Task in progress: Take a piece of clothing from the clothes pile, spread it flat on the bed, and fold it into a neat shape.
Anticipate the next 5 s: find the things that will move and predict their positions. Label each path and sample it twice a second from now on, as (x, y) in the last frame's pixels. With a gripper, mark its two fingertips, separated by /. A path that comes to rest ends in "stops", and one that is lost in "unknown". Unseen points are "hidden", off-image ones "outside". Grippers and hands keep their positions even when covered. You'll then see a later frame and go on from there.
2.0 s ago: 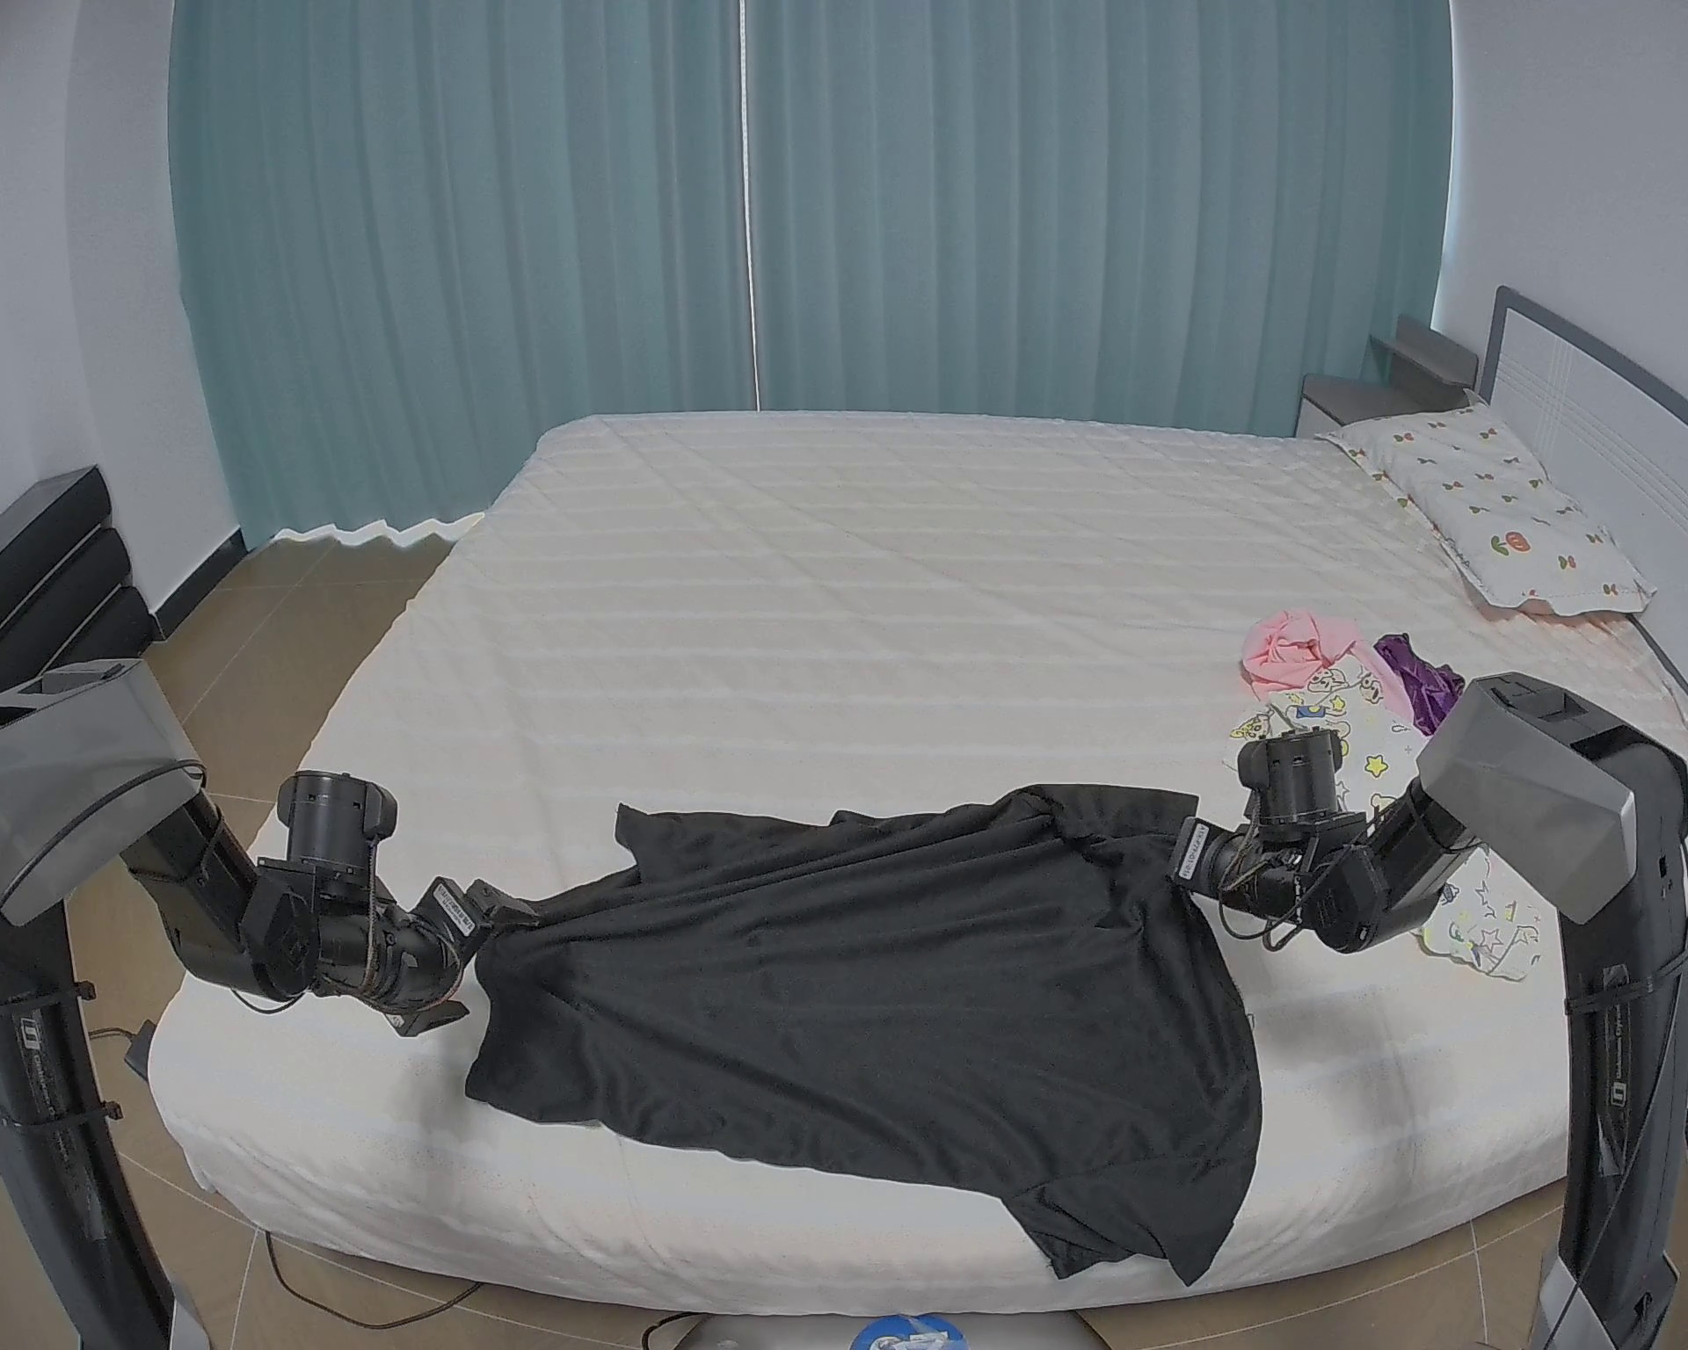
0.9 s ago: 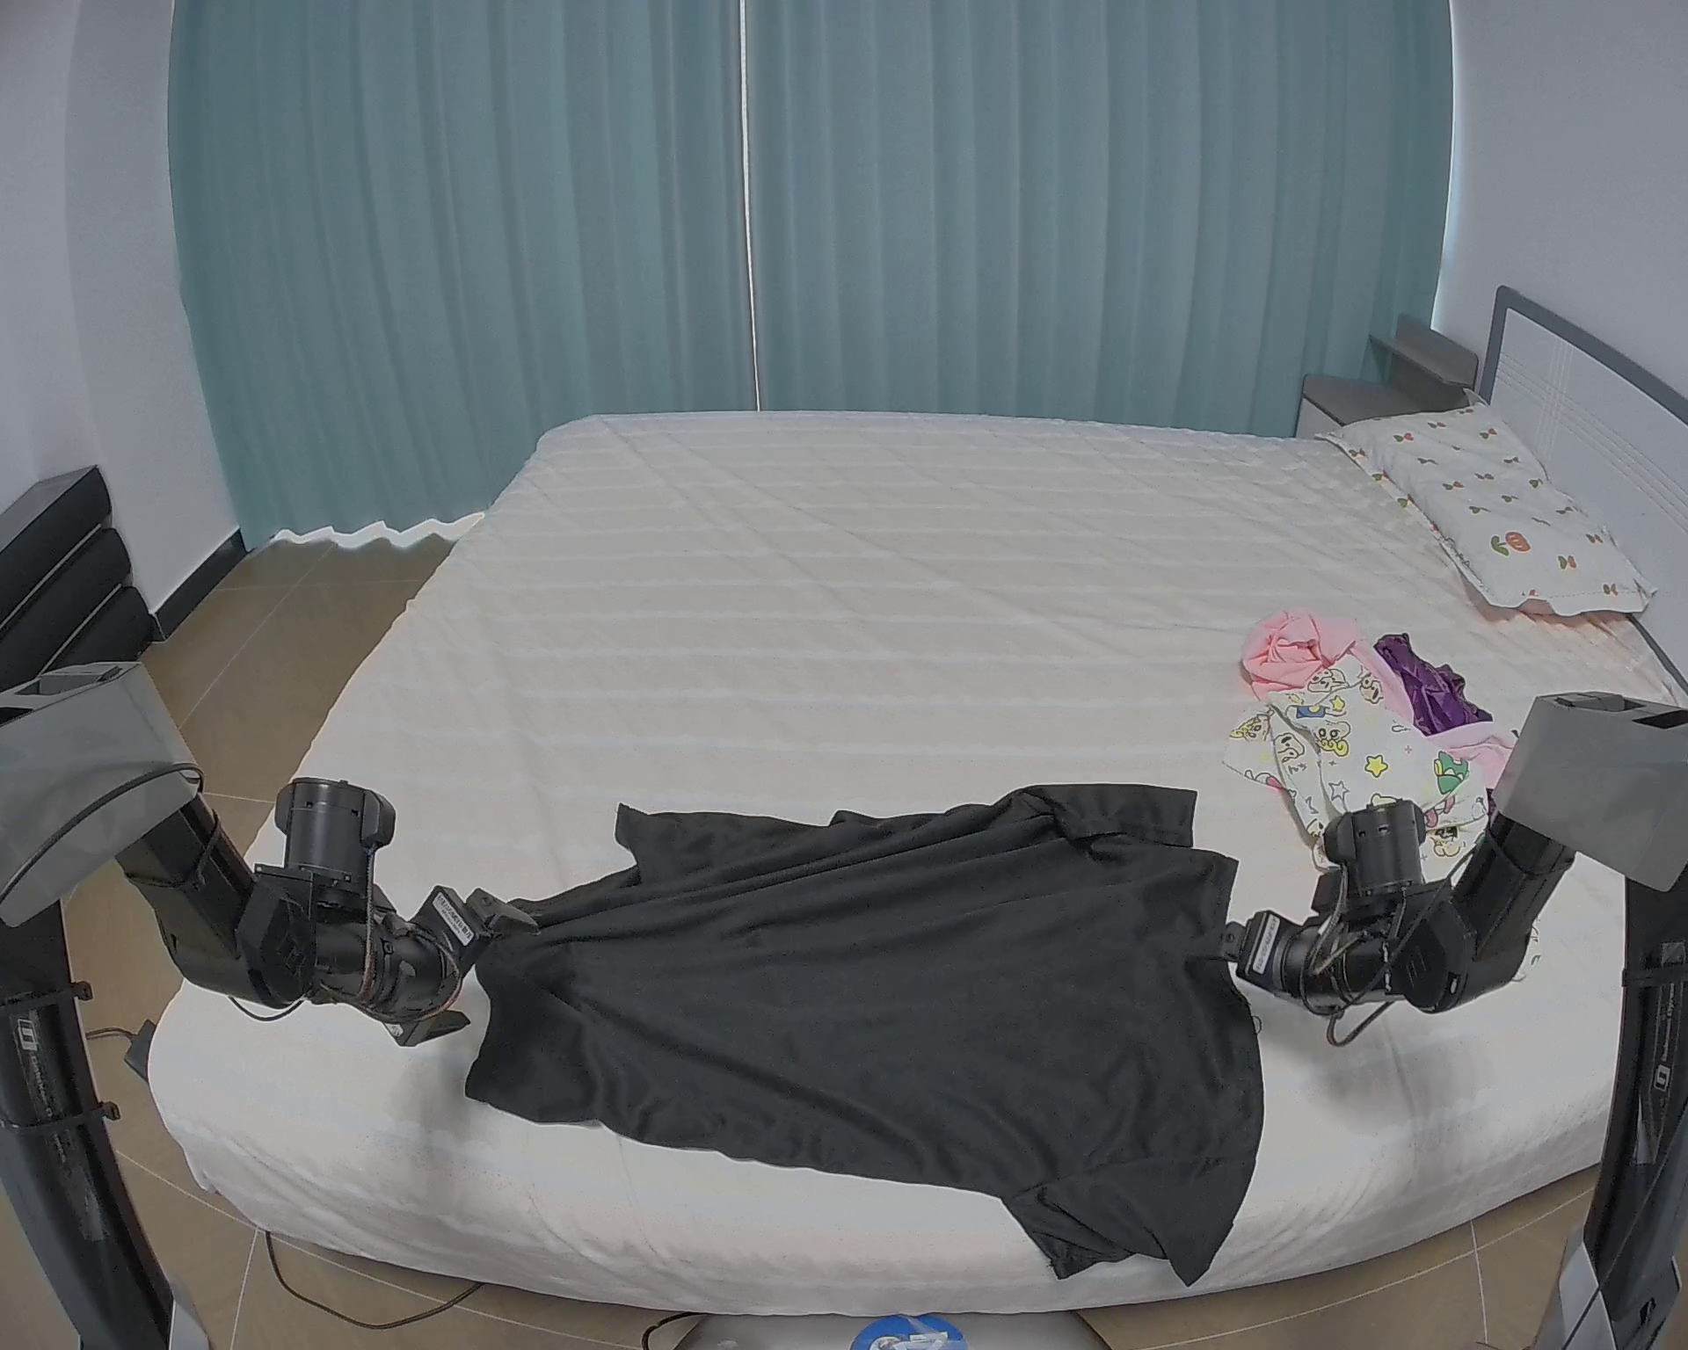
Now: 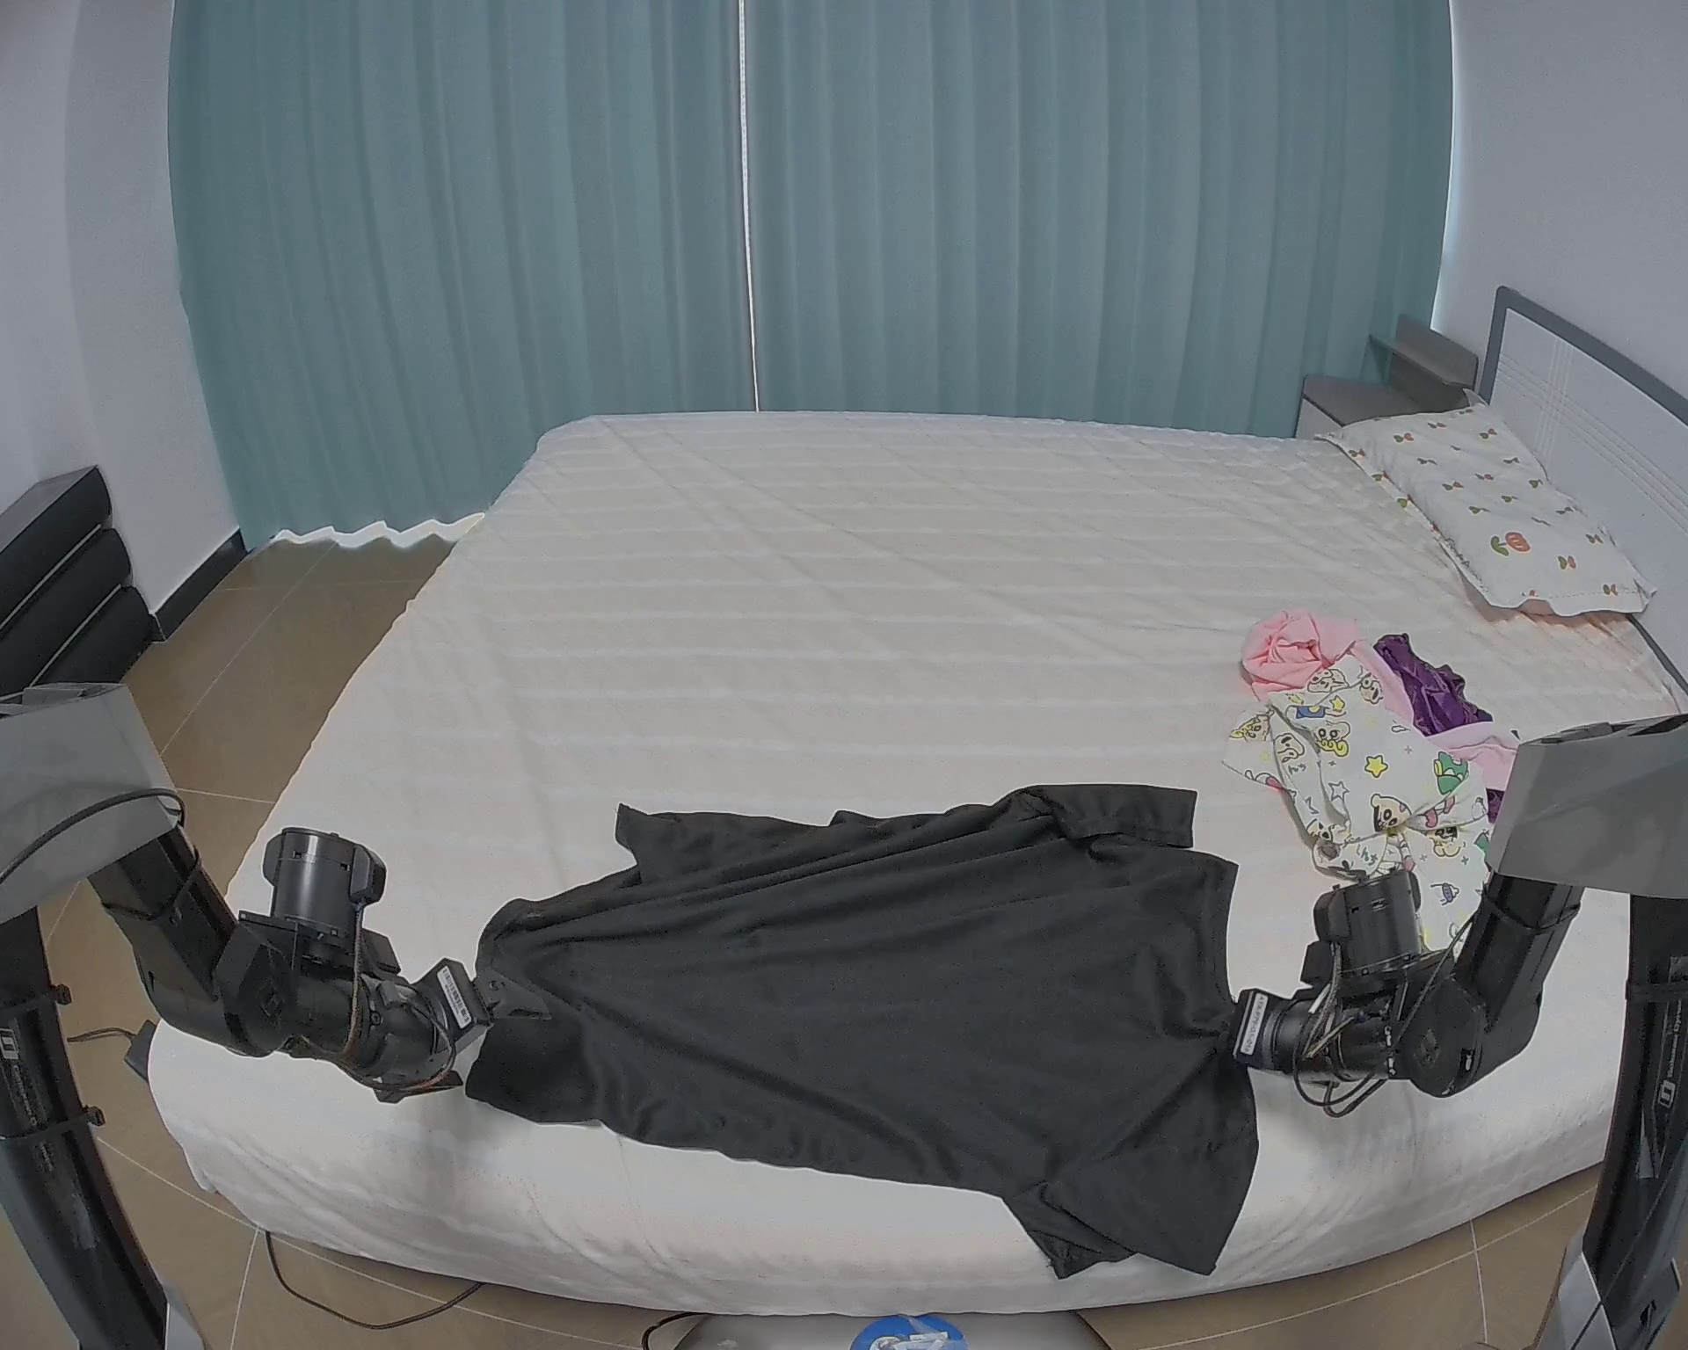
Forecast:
black T-shirt: (923, 997) (928, 986) (930, 982) (929, 982) (925, 984) (920, 979) (918, 948) (918, 937) (921, 952) (924, 966) (926, 970)
robot's left gripper: (463, 1081)/(547, 1017) (471, 1099)/(570, 1053) (514, 1087)/(568, 1069) (513, 1122)/(519, 1120) (492, 1107)/(498, 1105) (499, 1103)/(505, 1101) (503, 1098)/(509, 1095) (505, 1075)/(511, 1072) (504, 1073)/(509, 1070) (486, 1100)/(492, 1097) (473, 1135)/(525, 1118)
robot's right gripper: (1234, 1022)/(1238, 1024) (1269, 971)/(1273, 973) (1269, 953)/(1273, 955) (1270, 938)/(1274, 940) (1236, 930)/(1303, 965) (1241, 983)/(1320, 1021) (1193, 1059)/(1276, 1092) (1164, 1092)/(1218, 1108) (1246, 1124)/(1251, 1125) (1302, 1147)/(1306, 1147) (1283, 1147)/(1323, 1150)

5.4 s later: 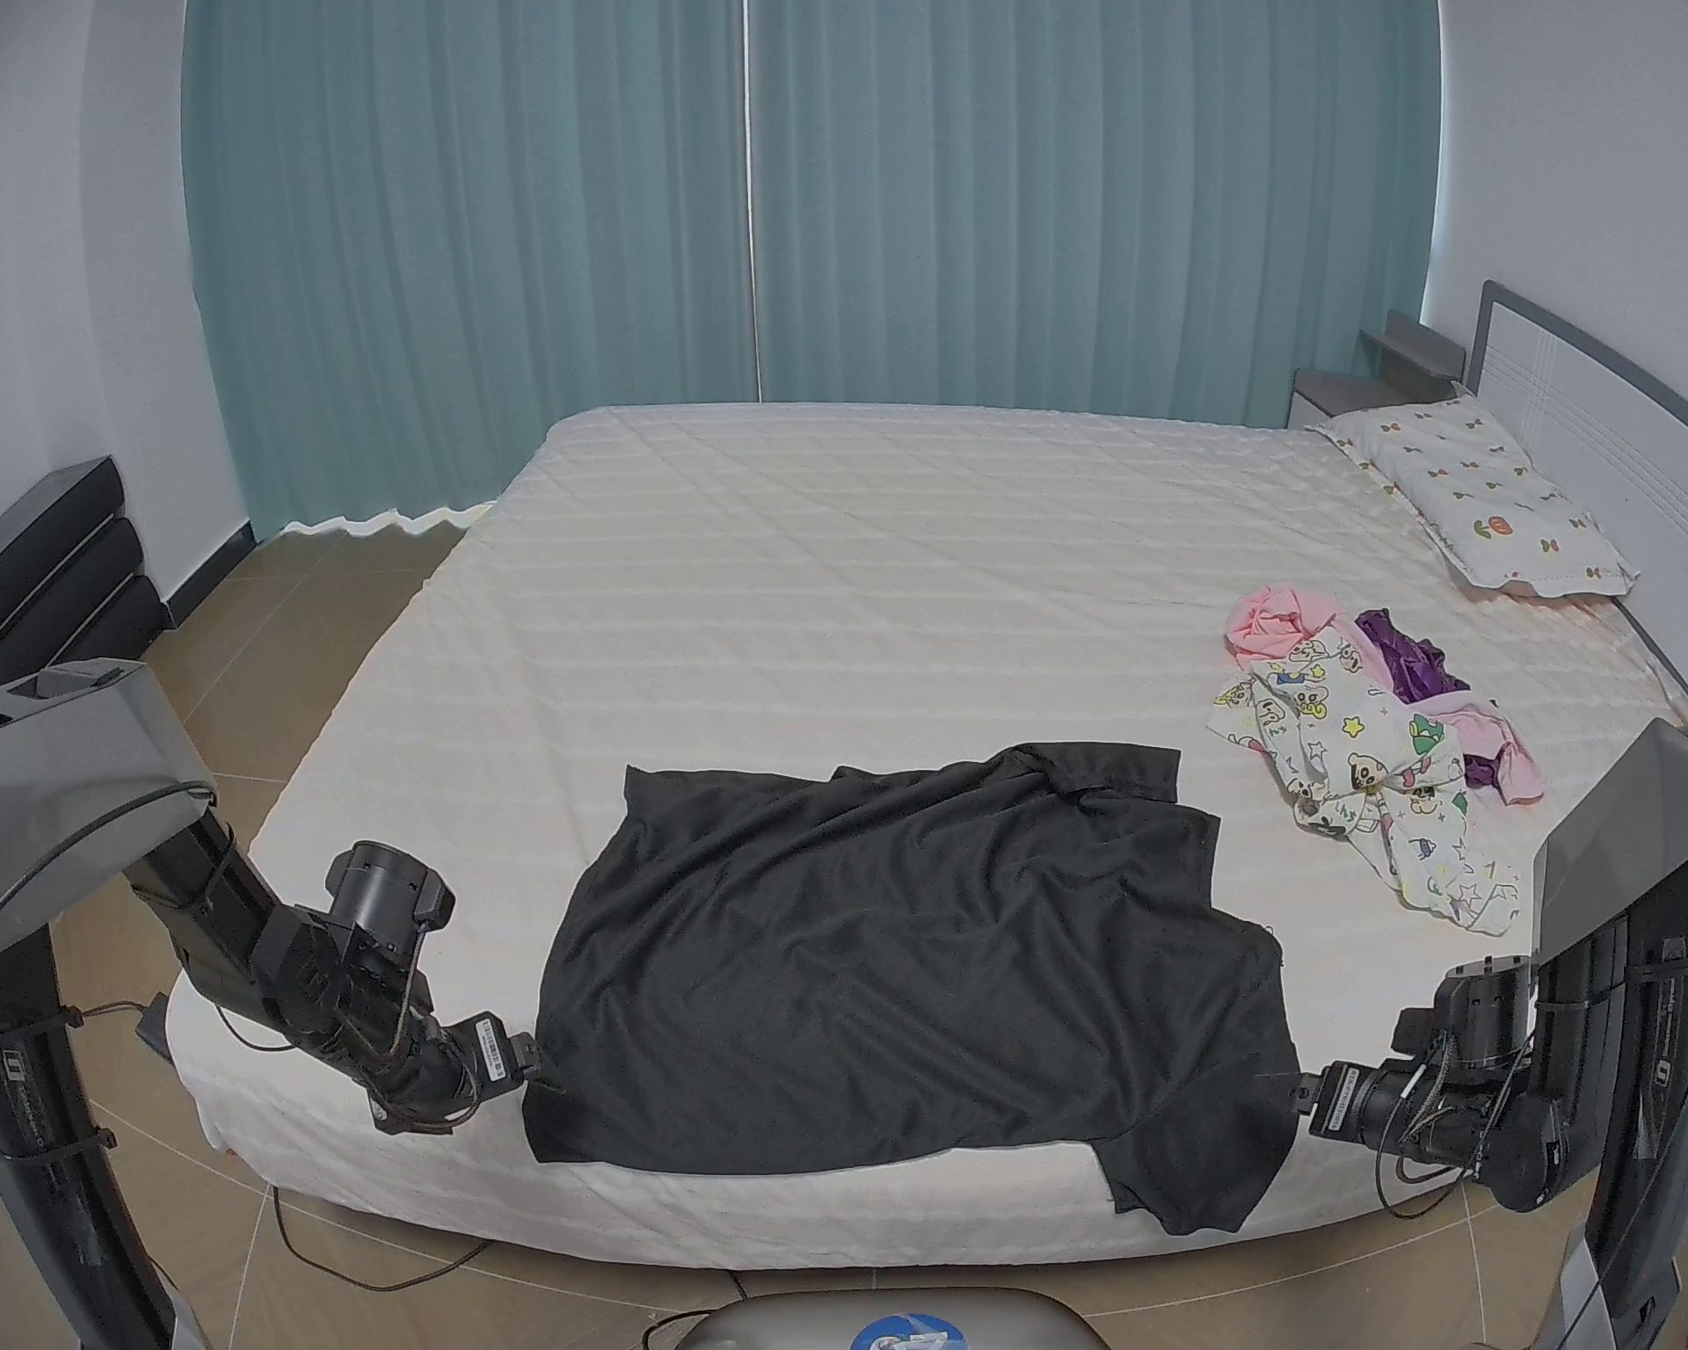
black T-shirt: (928, 973) (928, 986) (931, 1034) (947, 1035) (962, 1036) (972, 1049) (973, 1073) stops
robot's left gripper: (453, 1120)/(560, 1078) (459, 1086)/(559, 1027) (460, 1078)/(557, 1018) (461, 1073)/(555, 1006) (460, 1081)/(554, 1014) (470, 1080)/(561, 1010) stops
robot's right gripper: (1262, 1072)/(1344, 1092) (1263, 962)/(1337, 995) (1243, 900)/(1315, 954) (1223, 866)/(1293, 924) (1214, 846)/(1280, 912) (1175, 781)/(1233, 858) (1131, 787)/(1191, 860) (1126, 712)/(1172, 794) (1130, 734)/(1175, 816) (1127, 786)/(1183, 862) (1115, 683)/(1153, 769)

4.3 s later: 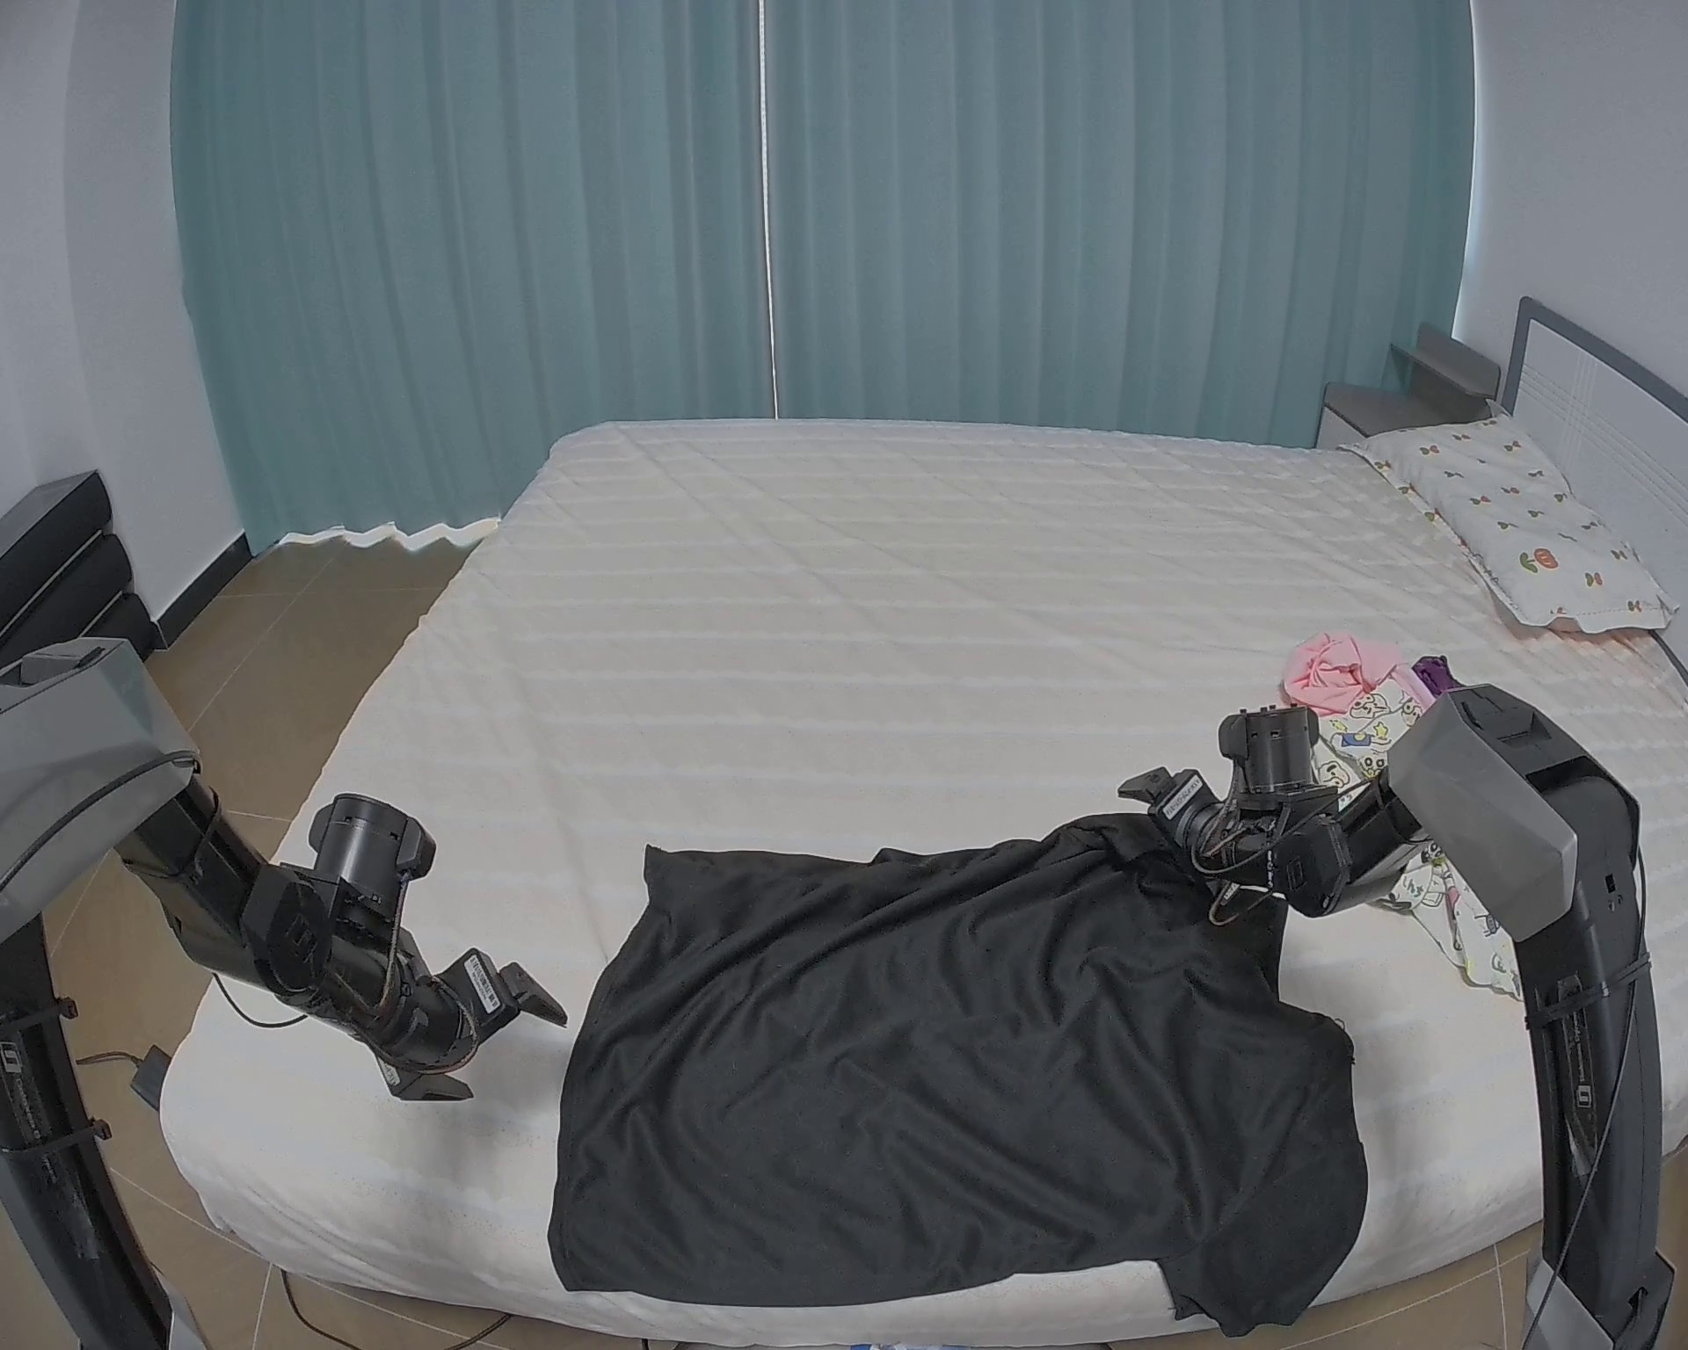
black T-shirt: (973, 1078) (973, 1075) (973, 1073) (973, 1073) (973, 1072) (973, 1071) (973, 1071) (973, 1071) (973, 1071) (964, 1059) (952, 1048)
robot's left gripper: (473, 1088)/(564, 1018) (473, 1088)/(564, 1018) (472, 1091)/(563, 1020) (479, 1088)/(567, 1011) (486, 1034)/(571, 954) (549, 884)/(629, 806) (607, 846)/(687, 779) (630, 872)/(712, 815) (662, 851)/(668, 847) (618, 787)/(623, 784) (602, 771)/(607, 768)
robot's right gripper: (1129, 788)/(1185, 865) (1112, 751)/(1163, 830) (1144, 659)/(1183, 741) (1173, 754)/(1228, 832) (1209, 761)/(1271, 845) (1203, 766)/(1267, 851) (1180, 787)/(1247, 868) (1174, 795)/(1242, 876) (1177, 803)/(1244, 884) stops

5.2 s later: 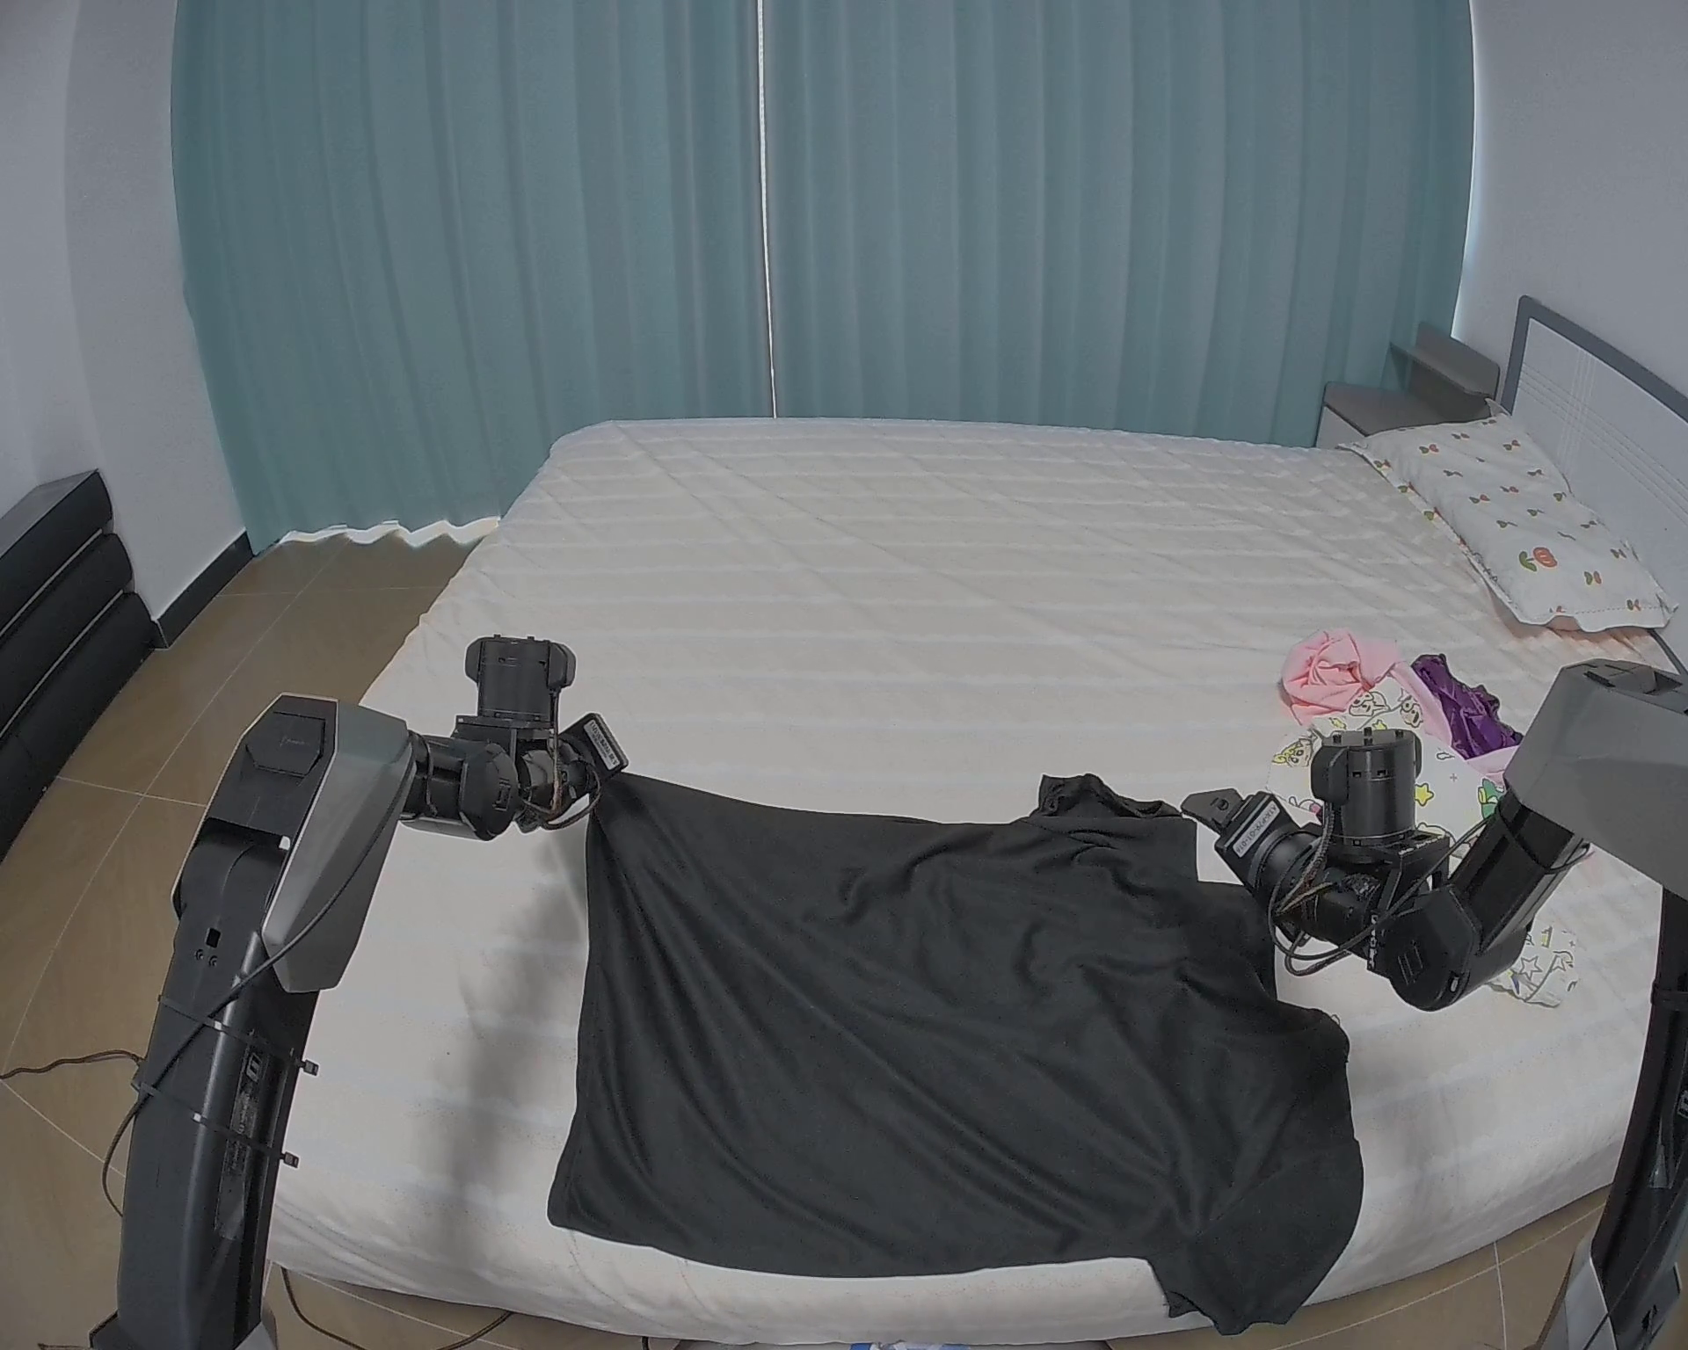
robot's left gripper: (588, 769)/(593, 765) (557, 799)/(631, 740) (548, 867)/(621, 795) (529, 964)/(599, 885) (514, 998)/(584, 917) stops
robot's right gripper: (1193, 799)/(1258, 880) (1194, 801)/(1260, 882) (1202, 804)/(1272, 877) (1205, 823)/(1281, 876) (1209, 849)/(1278, 900) (1245, 851)/(1248, 855) (1268, 836)/(1272, 840) (1218, 832)/(1278, 892) (1240, 862)/(1243, 865) (1268, 791)/(1271, 795) (1214, 840)/(1271, 890)

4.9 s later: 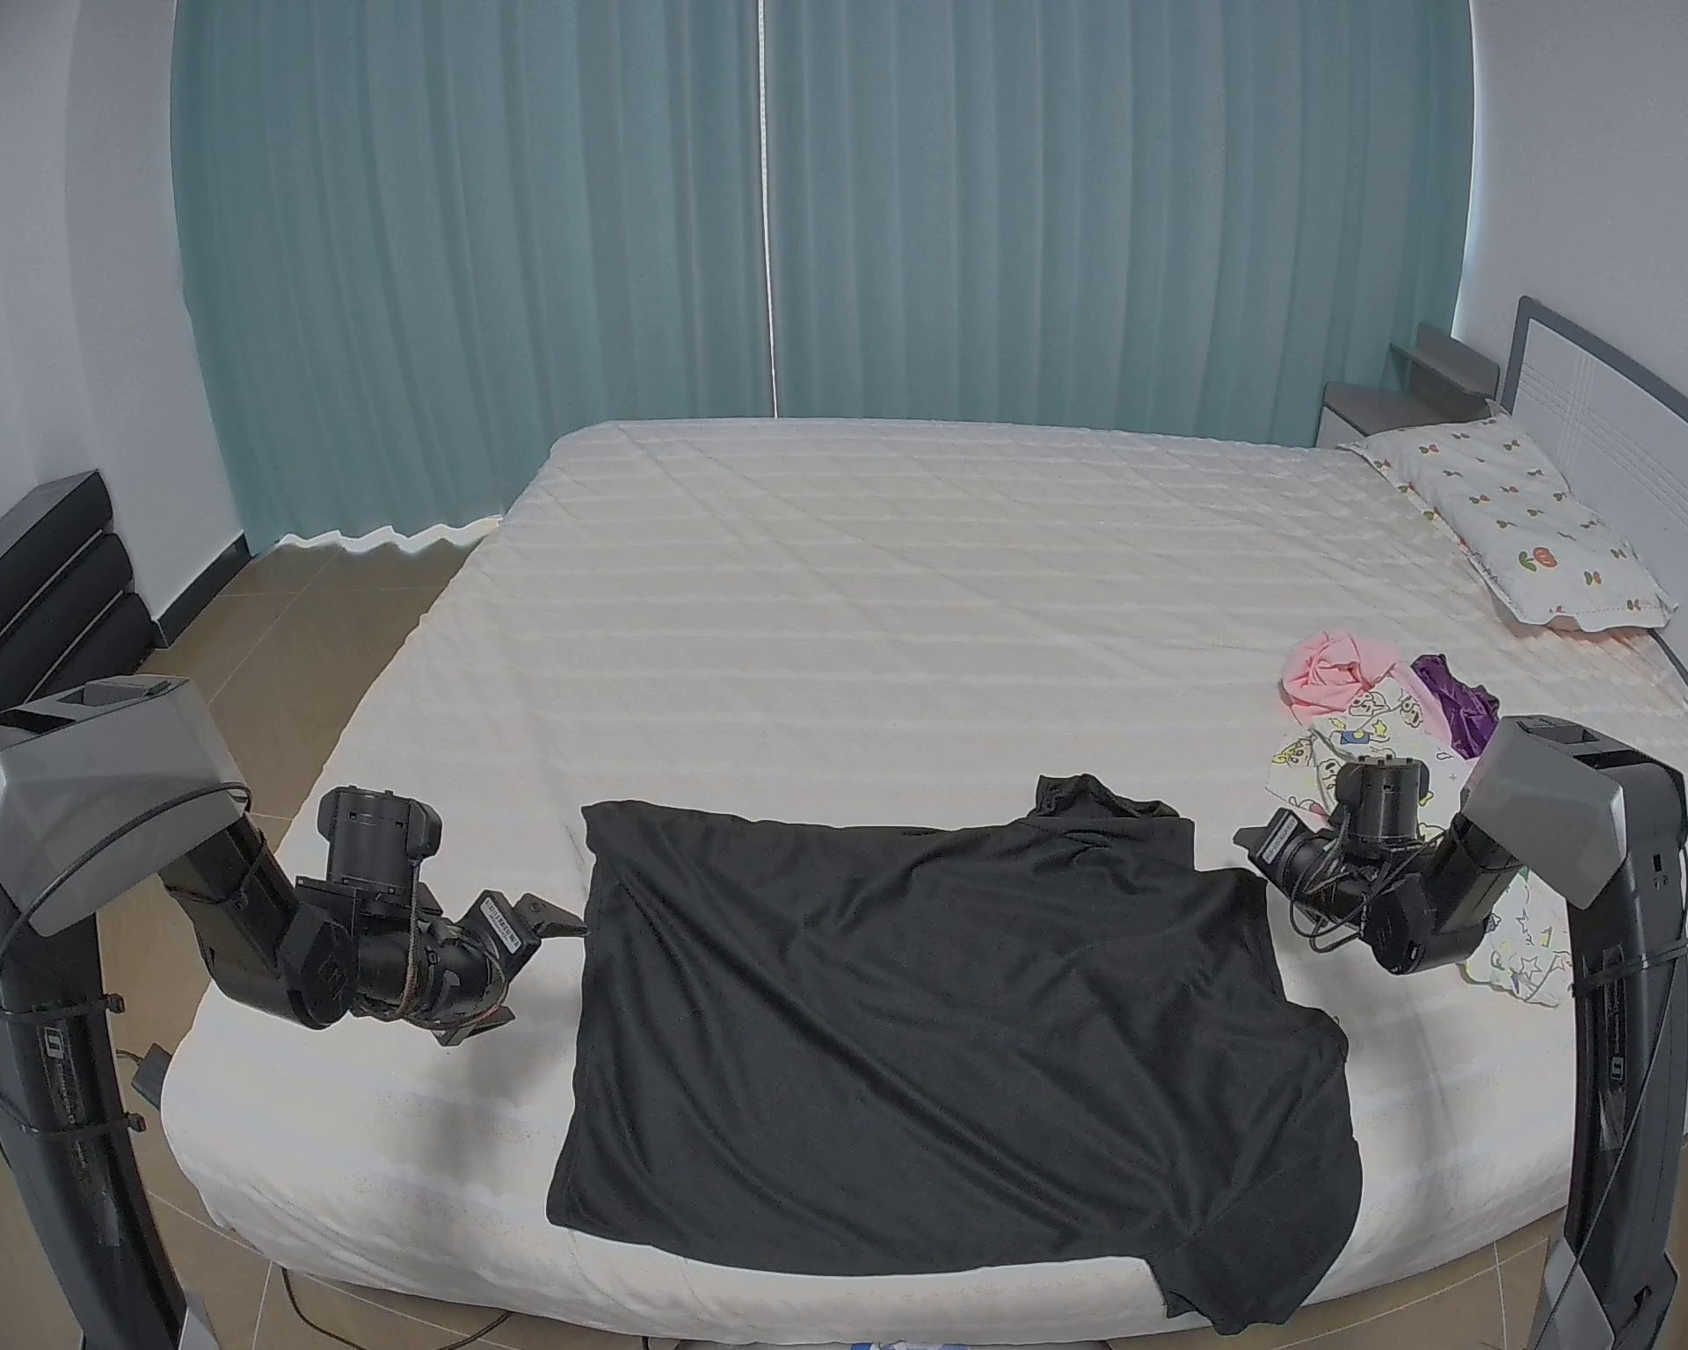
black T-shirt: (949, 1047) (949, 1047) (958, 1040) (960, 1037) (960, 1036) (960, 1036) (962, 1005) (962, 968) (961, 943) (960, 917) (960, 912)
robot's left gripper: (513, 1010)/(584, 929) (513, 1011)/(584, 930) (514, 1011)/(584, 930) (514, 1012)/(586, 931) (518, 1017)/(591, 937) (524, 1028)/(599, 949) (530, 1035)/(609, 956) (537, 1113)/(623, 1042) (539, 1113)/(633, 1049) (564, 1074)/(664, 1017) (574, 1068)/(674, 1016)
robot's right gripper: (1235, 833)/(1273, 869) (1204, 866)/(1228, 887) (1249, 823)/(1252, 827) (1258, 814)/(1271, 829) (1229, 768)/(1285, 832) (1174, 754)/(1238, 817) (1226, 826)/(1291, 897) (1266, 883)/(1321, 964) (1268, 900)/(1319, 983) stops

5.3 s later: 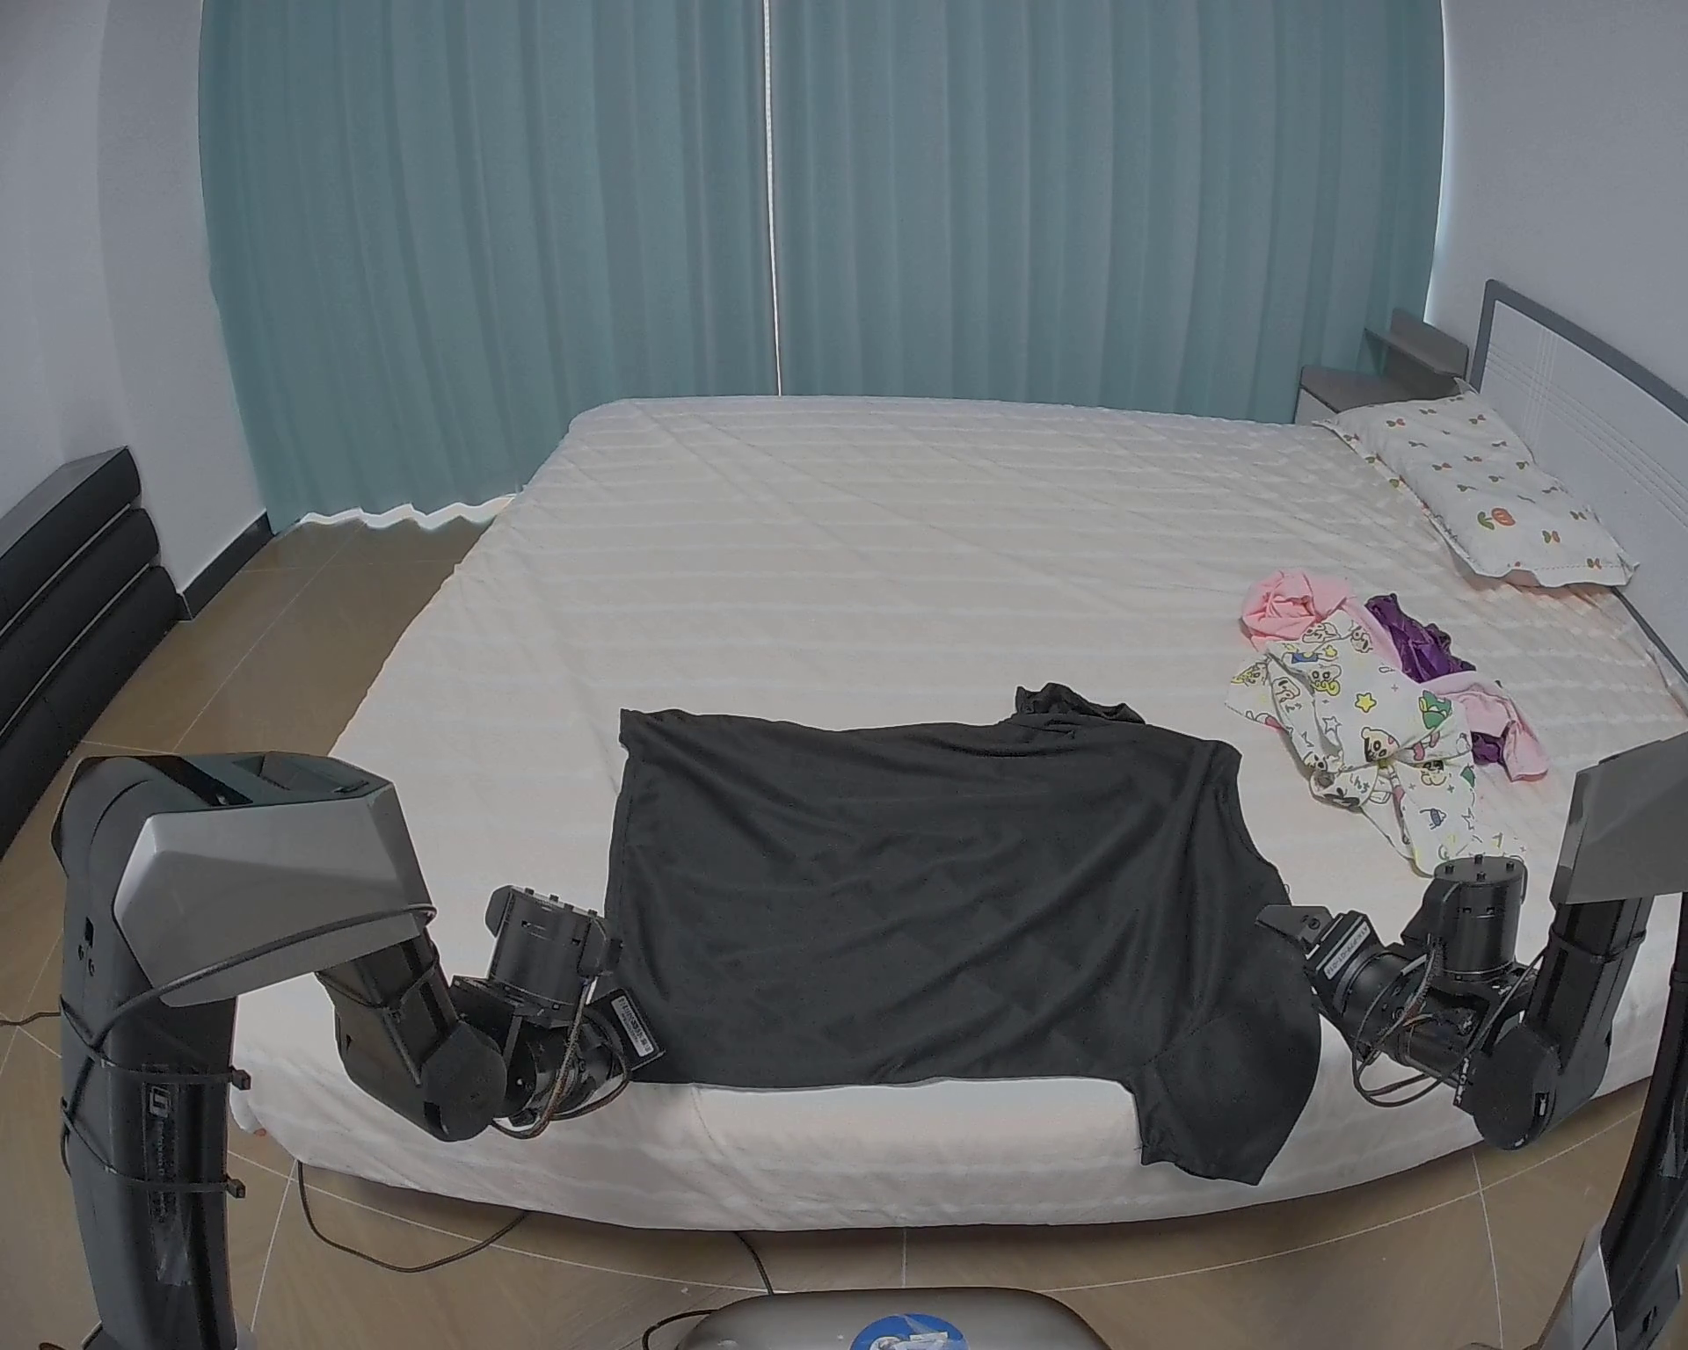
robot's left gripper: (610, 1050)/(639, 1035) (589, 1073)/(595, 1070) (562, 1071)/(568, 1068) (560, 1069)/(565, 1066) (554, 1056)/(559, 1052) (547, 1047)/(552, 1043) (547, 1045)/(552, 1041) (549, 1031)/(553, 1026) stops
robot's right gripper: (1267, 911)/(1317, 993) (1269, 928)/(1319, 1006) (1291, 951)/(1350, 1017) (1320, 980)/(1377, 1035) (1273, 974)/(1336, 1026) (1269, 930)/(1330, 983) (1301, 929)/(1304, 932) (1301, 865)/(1305, 868) (1280, 843)/(1337, 898) (1262, 980)/(1325, 1026) (1226, 1051)/(1301, 1074)

